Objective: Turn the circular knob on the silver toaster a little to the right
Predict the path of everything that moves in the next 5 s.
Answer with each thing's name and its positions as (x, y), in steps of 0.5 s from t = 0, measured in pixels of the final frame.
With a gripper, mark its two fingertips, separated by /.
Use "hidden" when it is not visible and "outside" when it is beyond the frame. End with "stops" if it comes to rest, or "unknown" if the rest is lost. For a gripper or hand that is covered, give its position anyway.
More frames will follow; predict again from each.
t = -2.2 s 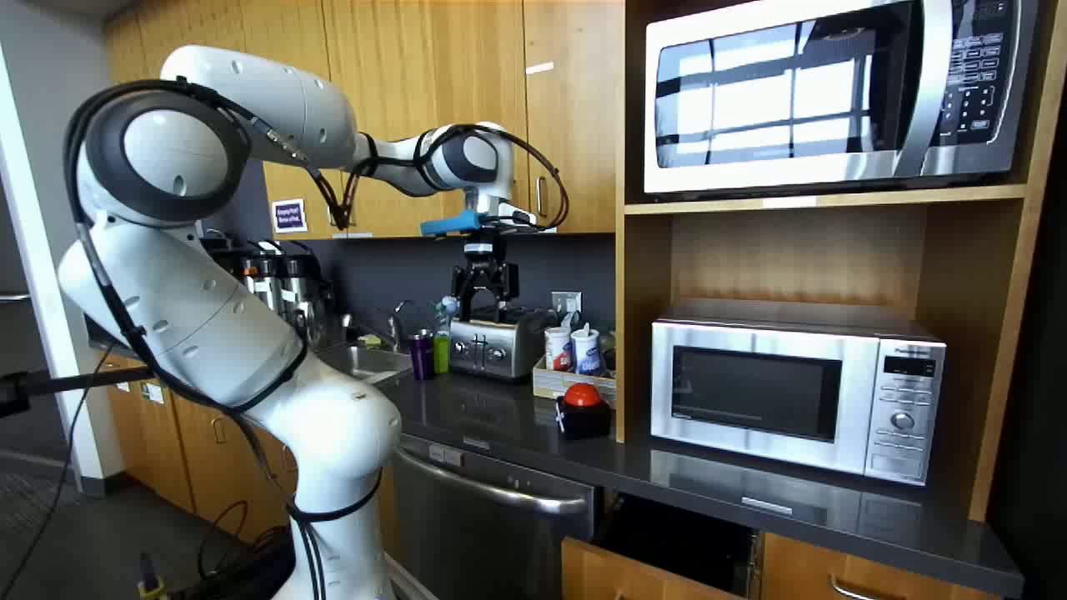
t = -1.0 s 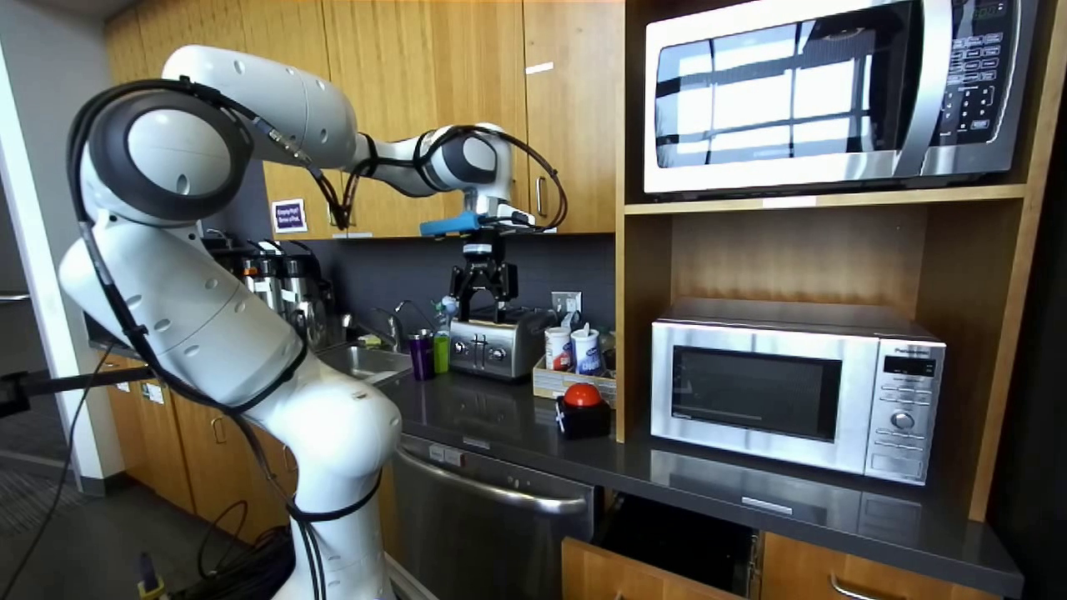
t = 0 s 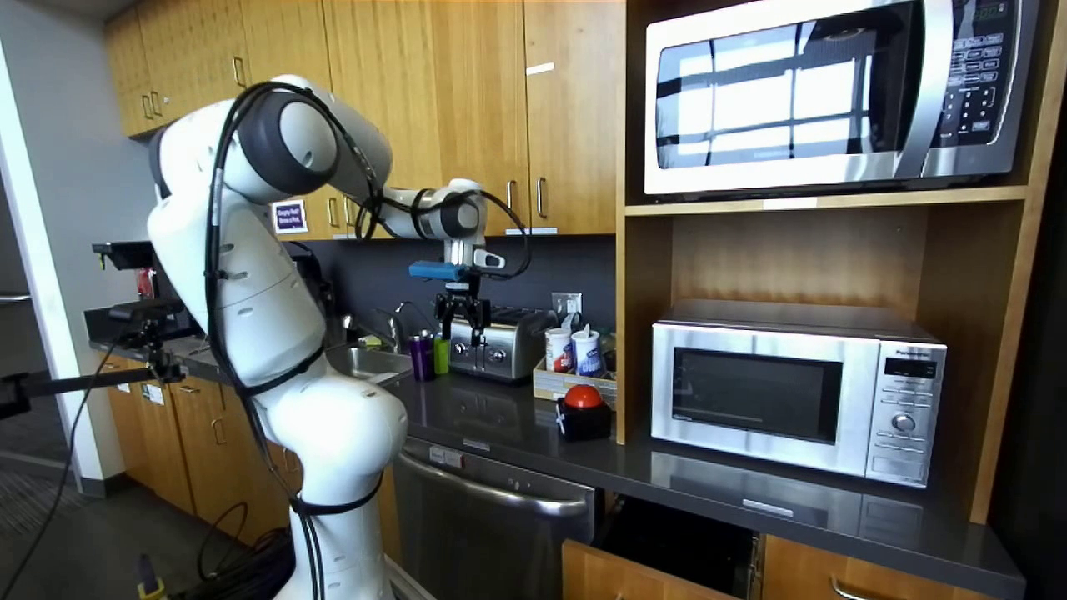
gripper: (475, 345)/(448, 339) (477, 347)/(450, 341) (486, 343)/(460, 336) (487, 342)/(464, 331) (493, 352)/(478, 334) (503, 354)/(499, 330) (494, 352)/(495, 326) (502, 355)/(503, 329) (510, 362)/(512, 336) (509, 361)/(512, 335) (484, 355)/(488, 329)

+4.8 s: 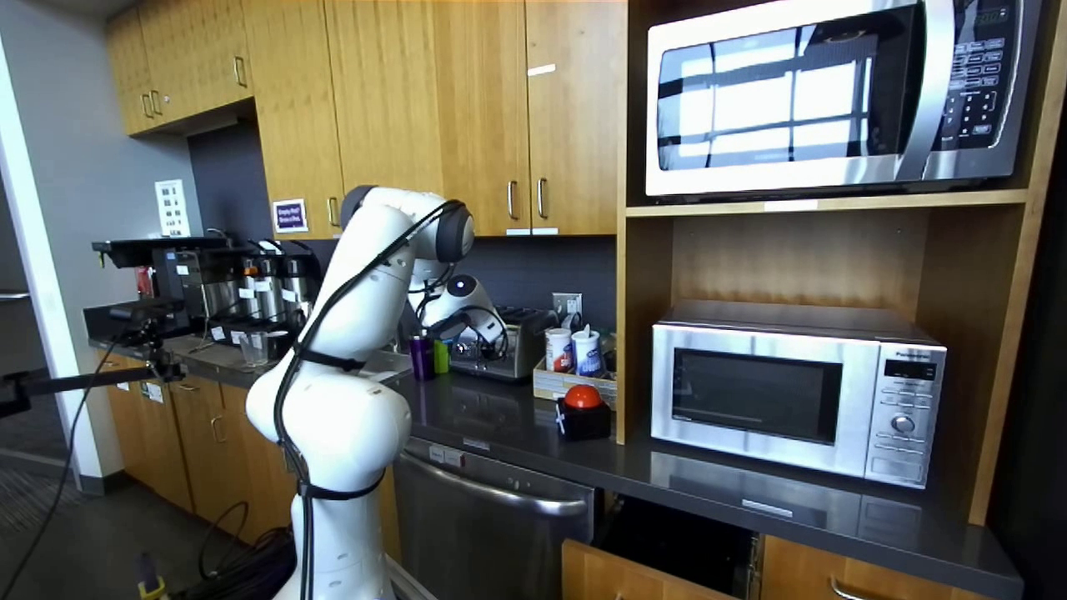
gripper: (495, 353)/(499, 327) (476, 373)/(483, 347) (478, 371)/(483, 345) (488, 368)/(491, 342) (493, 367)/(495, 342) (495, 367)/(498, 341) (497, 367)/(500, 344) (498, 357)/(499, 349) (496, 356)/(497, 350) (496, 364)/(496, 348) (495, 373)/(497, 348)

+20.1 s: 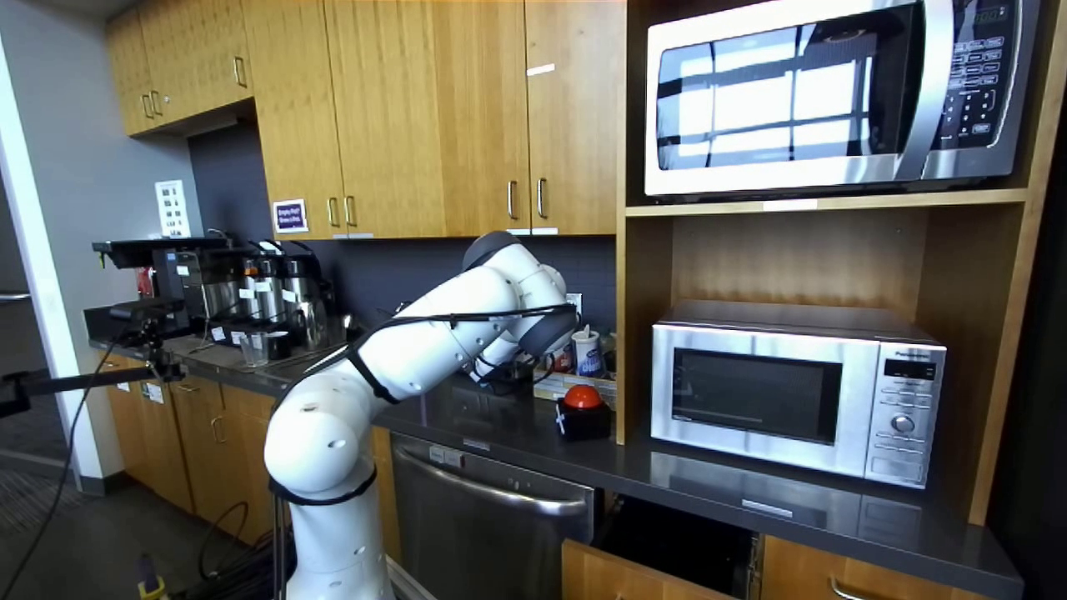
gripper: (503, 369)/(492, 346) (500, 363)/(495, 353) (500, 362)/(495, 353) (499, 362)/(495, 352) (498, 362)/(495, 352) (494, 364)/(491, 353) (474, 374)/(470, 364) (458, 378)/(453, 368) (435, 382)/(430, 373) (420, 385)/(414, 380) (433, 375)/(425, 373)

